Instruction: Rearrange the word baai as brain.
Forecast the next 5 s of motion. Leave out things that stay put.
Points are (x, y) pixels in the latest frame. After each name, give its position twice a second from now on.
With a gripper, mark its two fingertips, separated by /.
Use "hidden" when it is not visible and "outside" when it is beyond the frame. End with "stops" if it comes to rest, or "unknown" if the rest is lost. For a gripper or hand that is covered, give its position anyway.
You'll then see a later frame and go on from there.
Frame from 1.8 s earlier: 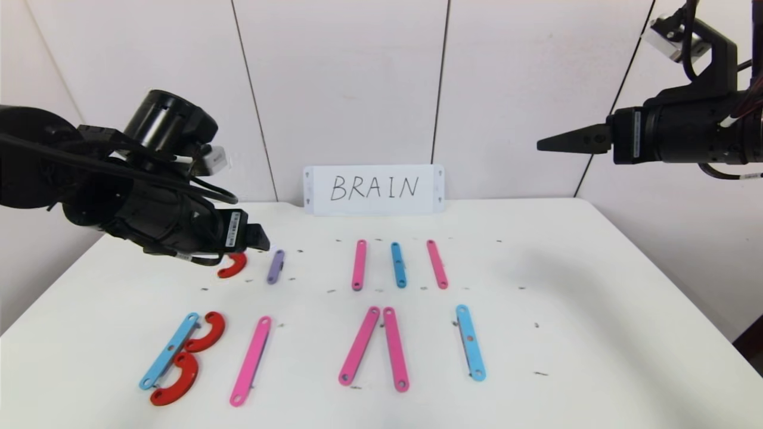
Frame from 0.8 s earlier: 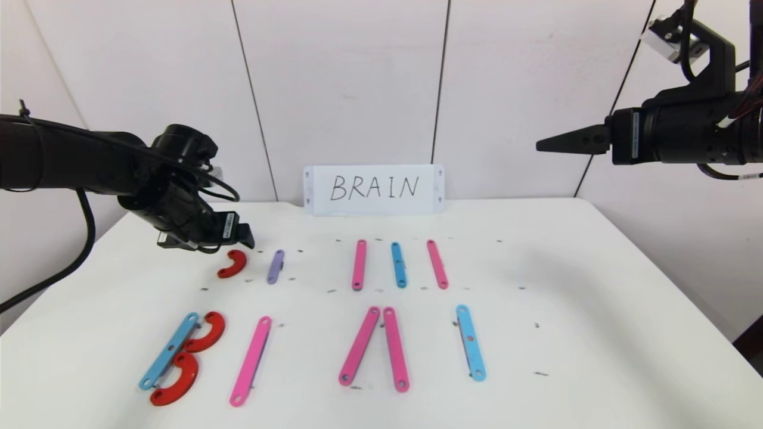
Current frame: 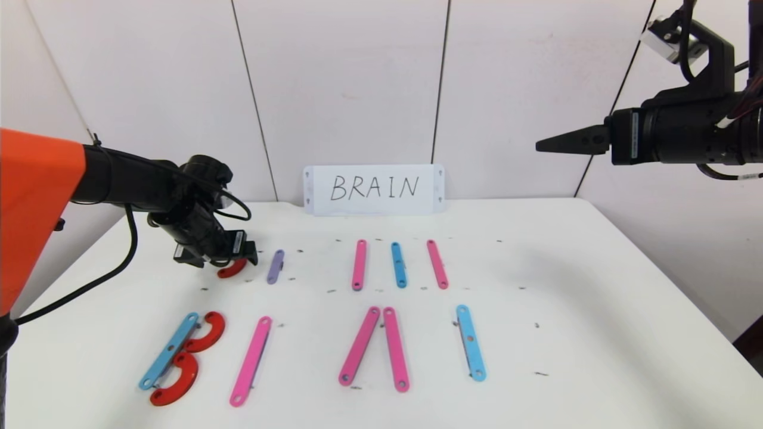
red curved piece: (232, 263) (232, 263) (232, 264) (231, 266) (234, 268) (239, 268) (244, 269) (256, 290) (270, 314) (278, 328) (280, 330)
robot's left gripper: (206, 264)/(255, 261) (208, 267)/(255, 265) (222, 269)/(244, 268) (230, 270)/(237, 269) (228, 264)/(235, 264) (226, 251)/(233, 250) (244, 263)/(252, 264) (265, 292)/(273, 295) (278, 321)/(285, 325) (283, 330)/(290, 333) (285, 329)/(292, 333)

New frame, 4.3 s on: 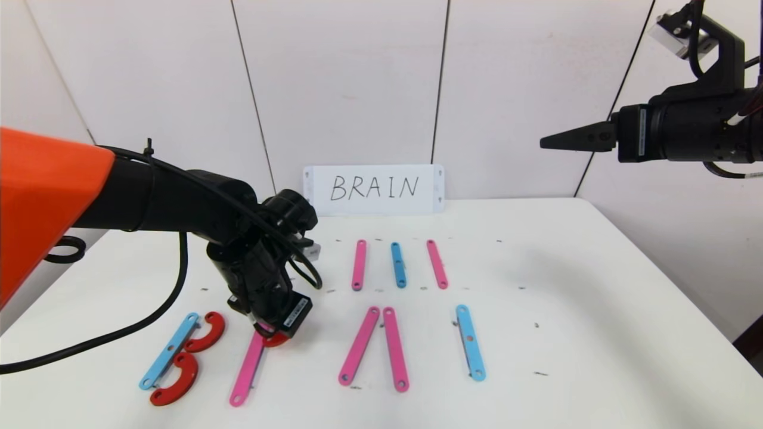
robot's left gripper: (282, 327)/(290, 331) (283, 331)/(290, 335) (285, 330)/(292, 334) (277, 327)/(298, 337) (265, 312)/(313, 335) (260, 271)/(314, 289) (251, 230)/(305, 237) (252, 232)/(302, 232) (256, 252)/(302, 248) (258, 260)/(302, 256) (272, 261)/(287, 260)

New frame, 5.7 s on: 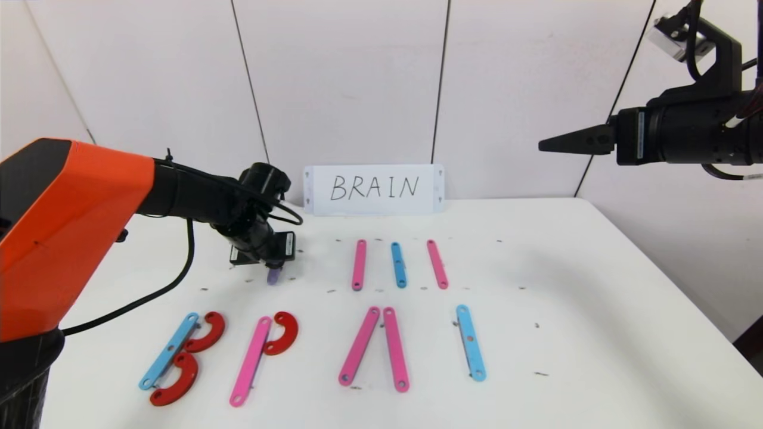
short purple strip: (275, 267) (270, 270) (265, 274) (263, 294) (263, 326) (262, 358) (267, 374) (269, 384) (270, 391) stops
robot's left gripper: (275, 261)/(281, 260) (271, 235)/(277, 235) (268, 246)/(276, 245) (252, 287)/(261, 286) (258, 329)/(267, 325) (258, 350)/(267, 346) (262, 364)/(271, 359) (265, 376)/(274, 372) stops

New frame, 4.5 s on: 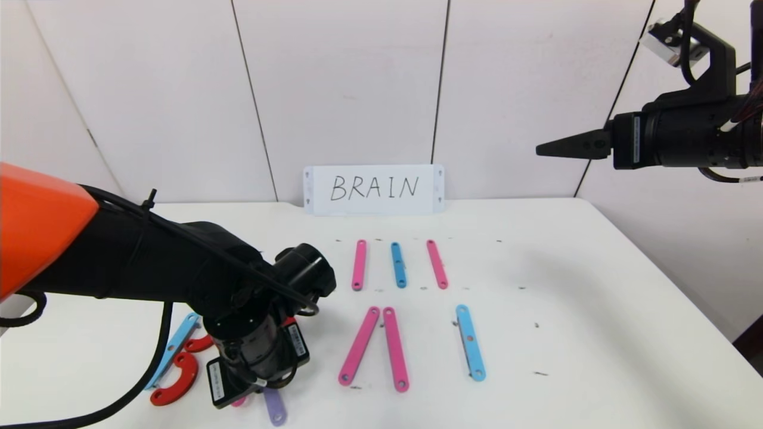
robot's left gripper: (265, 382)/(274, 378) (266, 381)/(274, 377) (256, 385)/(279, 373) (236, 387)/(302, 354) (212, 327)/(285, 298) (203, 233)/(277, 212) (207, 186)/(268, 172) (194, 174)/(239, 152) (173, 167)/(218, 146) (159, 159)/(205, 137) (153, 157)/(199, 134)
robot's right gripper: (546, 147)/(592, 142) (546, 147)/(592, 142) (546, 147)/(592, 142) (545, 148)/(592, 143) (546, 149)/(590, 142) (539, 123)/(583, 123) (541, 109)/(584, 114) (542, 98)/(585, 105) (551, 83)/(594, 96) (555, 68)/(598, 86) (550, 59)/(594, 83)

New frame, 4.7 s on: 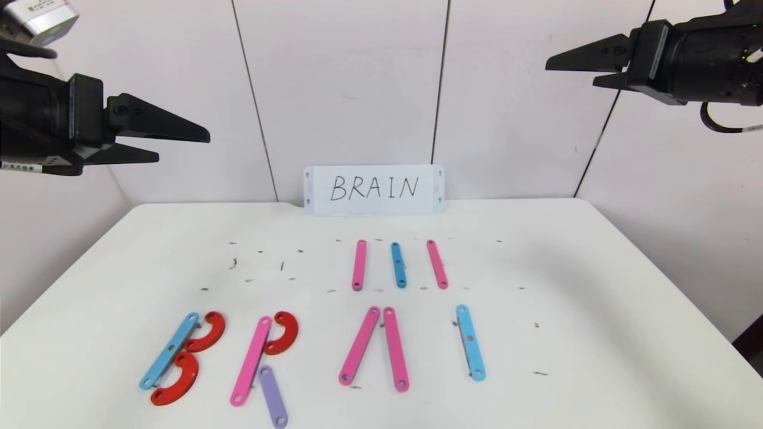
robot's left gripper: (155, 158)/(201, 135) (152, 156)/(199, 133) (150, 156)/(197, 133) (144, 153)/(192, 130) (142, 153)/(191, 130) (145, 156)/(193, 134) (152, 161)/(200, 139) (154, 163)/(202, 142) (158, 167)/(206, 149) stops
robot's right gripper: (557, 63)/(600, 83) (540, 69)/(586, 91) (472, 108)/(529, 121) (402, 158)/(461, 167) (366, 192)/(422, 195) (352, 223)/(402, 223) (339, 253)/(387, 248) (338, 262)/(384, 257) (346, 262)/(380, 258) (359, 262)/(366, 261) (359, 259)/(366, 258)

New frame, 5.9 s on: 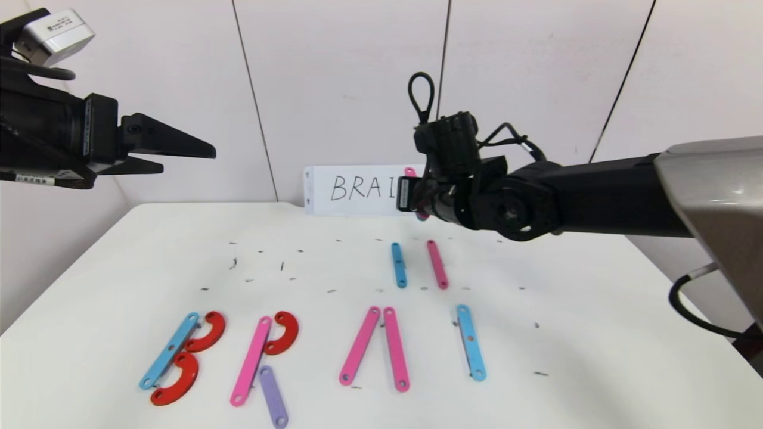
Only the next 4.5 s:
long pink strip: (416, 194) (480, 217) (508, 263) (519, 303) (525, 325) (529, 334) stops
robot's right gripper: (414, 191)/(421, 191) (477, 213)/(485, 213) (509, 264)/(518, 264) (515, 299)/(523, 299) (519, 320)/(527, 319) (524, 329)/(533, 329) (523, 330)/(535, 330) (505, 331)/(552, 329) (501, 330)/(557, 328) (504, 278)/(561, 278)

